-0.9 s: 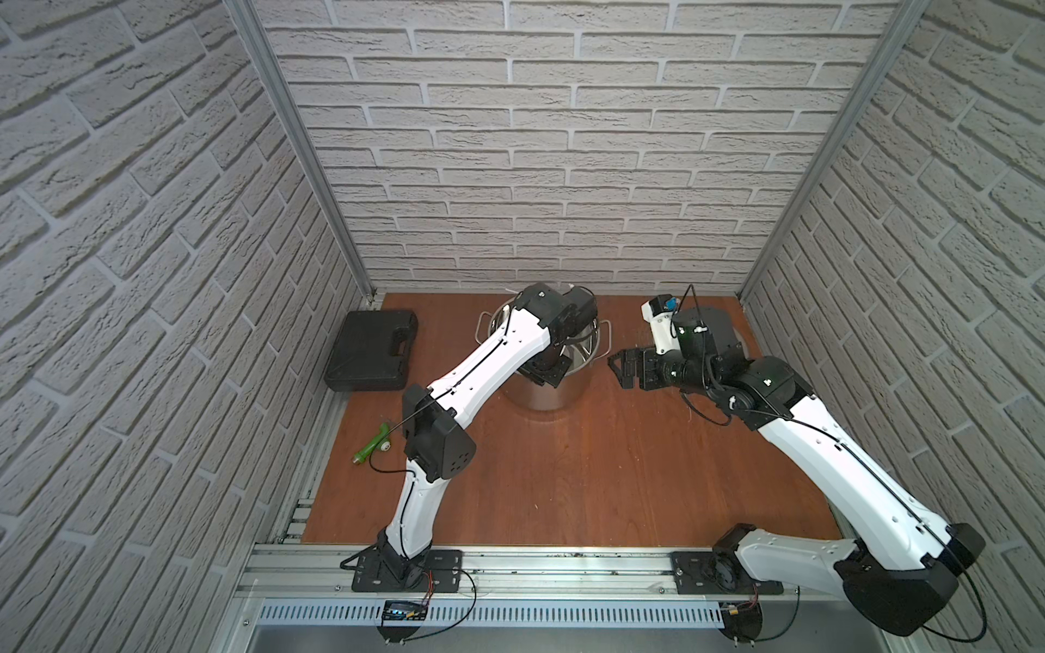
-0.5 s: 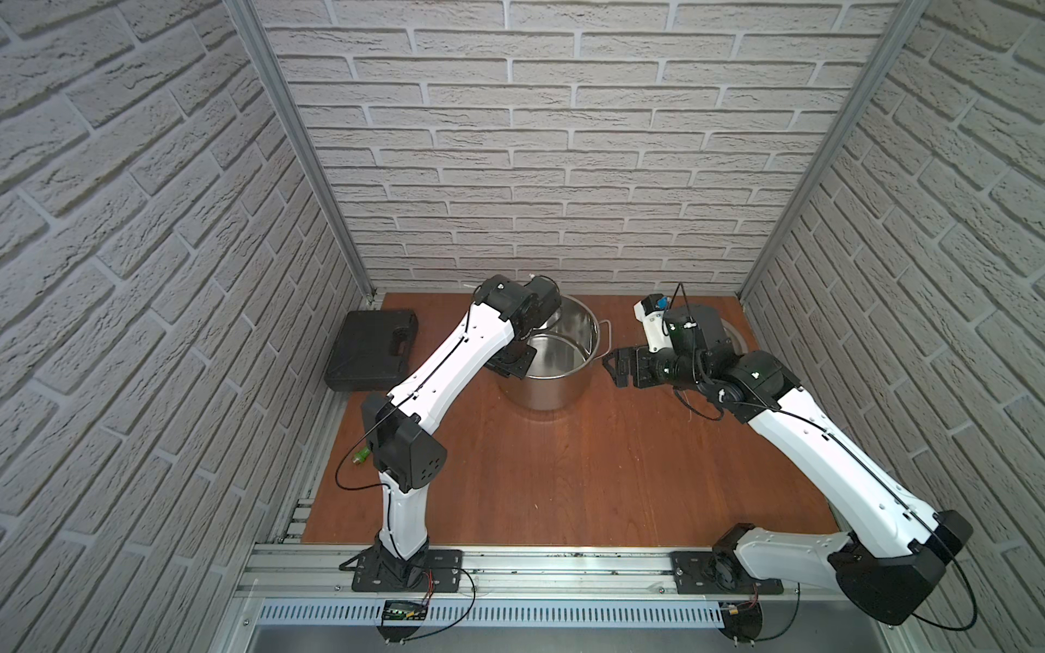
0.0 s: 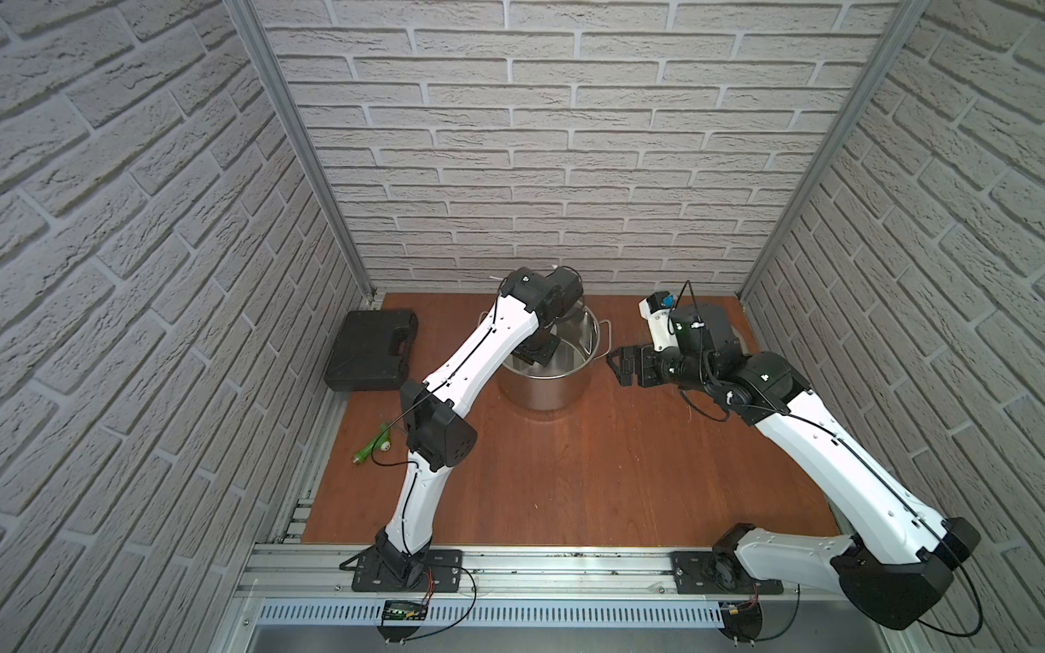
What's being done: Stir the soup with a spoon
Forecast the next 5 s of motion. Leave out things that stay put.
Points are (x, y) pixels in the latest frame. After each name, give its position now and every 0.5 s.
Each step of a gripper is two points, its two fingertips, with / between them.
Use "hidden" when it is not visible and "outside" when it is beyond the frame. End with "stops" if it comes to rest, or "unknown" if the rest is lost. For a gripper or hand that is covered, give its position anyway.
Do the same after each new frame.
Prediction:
robot's left gripper: (525, 359)/(527, 360) (517, 380)/(520, 382) (513, 344)/(516, 346) (548, 373)/(551, 375) (503, 364)/(506, 365) (536, 362)/(539, 364) (516, 383)/(518, 385) (516, 347)/(519, 349) (535, 383)/(538, 385) (503, 356)/(506, 358) (503, 362)/(506, 363)
robot's right gripper: (608, 358)/(649, 352) (610, 359)/(651, 353) (609, 360)/(650, 354) (618, 360)/(660, 353) (613, 359)/(654, 354) (608, 362)/(649, 355) (593, 370)/(630, 360) (591, 370)/(627, 360) (600, 371)/(637, 361) stops

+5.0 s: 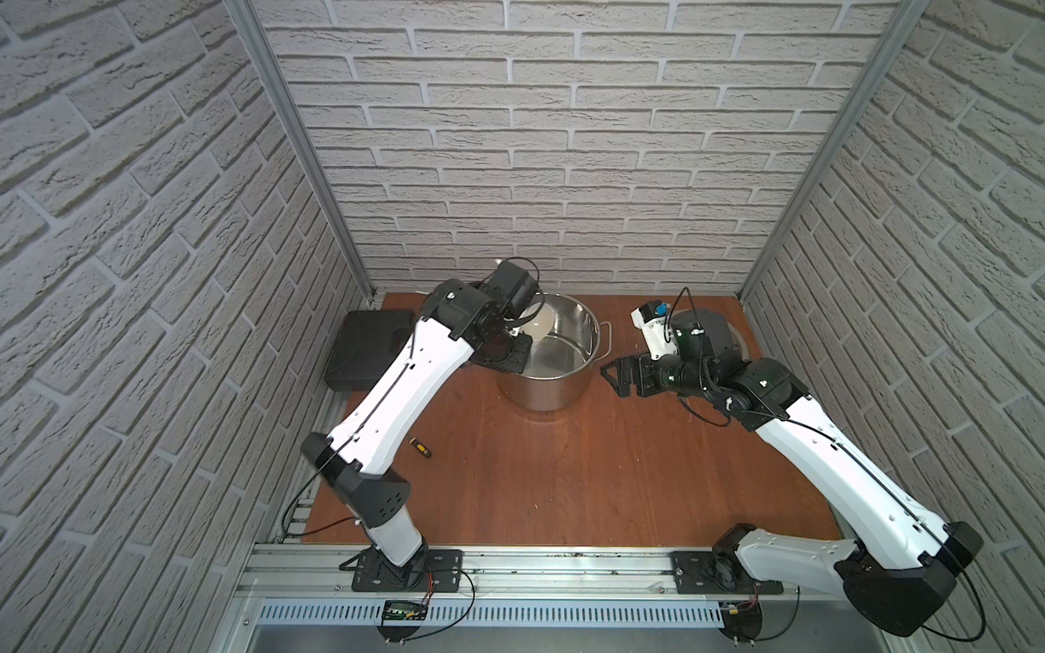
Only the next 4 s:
cream ladle spoon: (524, 336) (423, 361) (457, 372) (460, 376) stops
robot's left gripper: (507, 361)/(510, 362) (429, 396)/(432, 395) (460, 396)/(462, 395) (456, 407)/(471, 393) (414, 428)/(450, 404) (382, 363)/(426, 353) (399, 392)/(438, 393) (404, 378)/(442, 380) (404, 377)/(443, 380)
robot's right gripper: (602, 370)/(640, 361) (593, 367)/(630, 358) (595, 366)/(632, 357) (606, 373)/(644, 364) (628, 370)/(671, 361) (666, 348)/(709, 343) (663, 386)/(702, 384) (659, 381)/(696, 378) (659, 379)/(697, 377)

